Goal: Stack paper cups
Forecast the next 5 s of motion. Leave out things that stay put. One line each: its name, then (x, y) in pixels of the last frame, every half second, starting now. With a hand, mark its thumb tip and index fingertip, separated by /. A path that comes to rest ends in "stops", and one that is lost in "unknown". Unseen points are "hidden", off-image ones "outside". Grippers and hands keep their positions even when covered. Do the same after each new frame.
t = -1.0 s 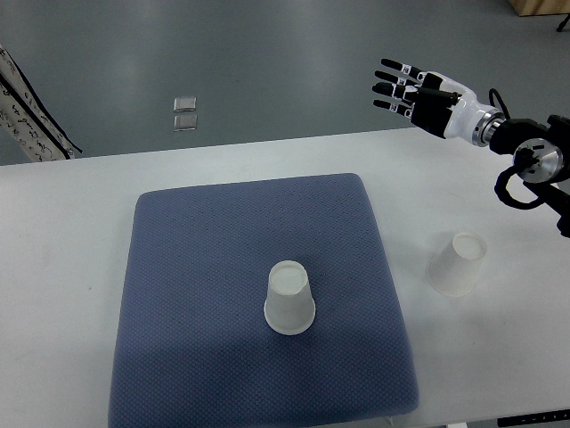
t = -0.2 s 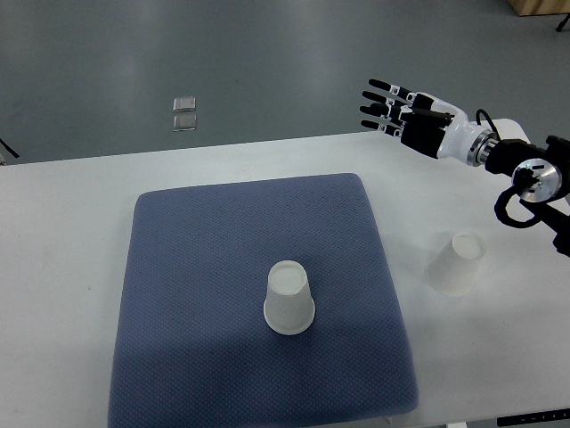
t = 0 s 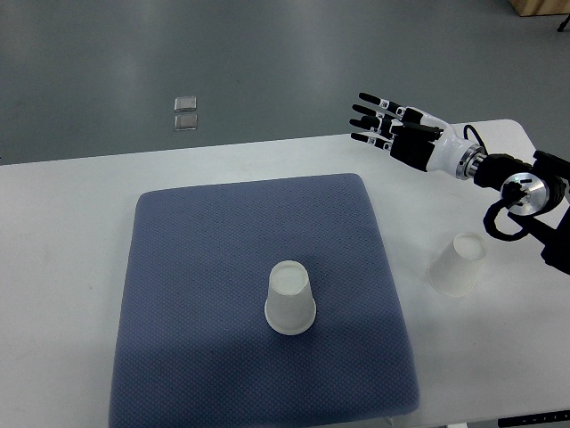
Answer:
white paper cup: (457, 265) (457, 265) (457, 265) (457, 265) (457, 265) (450, 257) (427, 231) (405, 205) (328, 230) (288, 246) (288, 257)
black and white robot hand: (392, 124)/(360, 95) (413, 130)/(376, 96) (455, 169)/(413, 123) (478, 236)/(436, 181) (481, 269)/(436, 220) (469, 267)/(429, 228) (449, 239)/(408, 206) (429, 211)/(386, 184) (355, 233)/(305, 214) (315, 247)/(262, 232) (313, 257)/(262, 245)

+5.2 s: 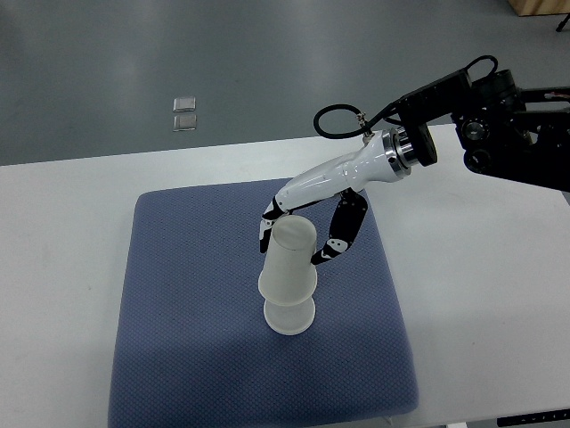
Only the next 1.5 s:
white paper cup: (289, 261) (289, 273) (289, 285) (289, 295)
black and white robot hand: (313, 261)/(263, 251) (318, 223)/(276, 206) (323, 184)/(289, 161) (327, 153)/(299, 126)

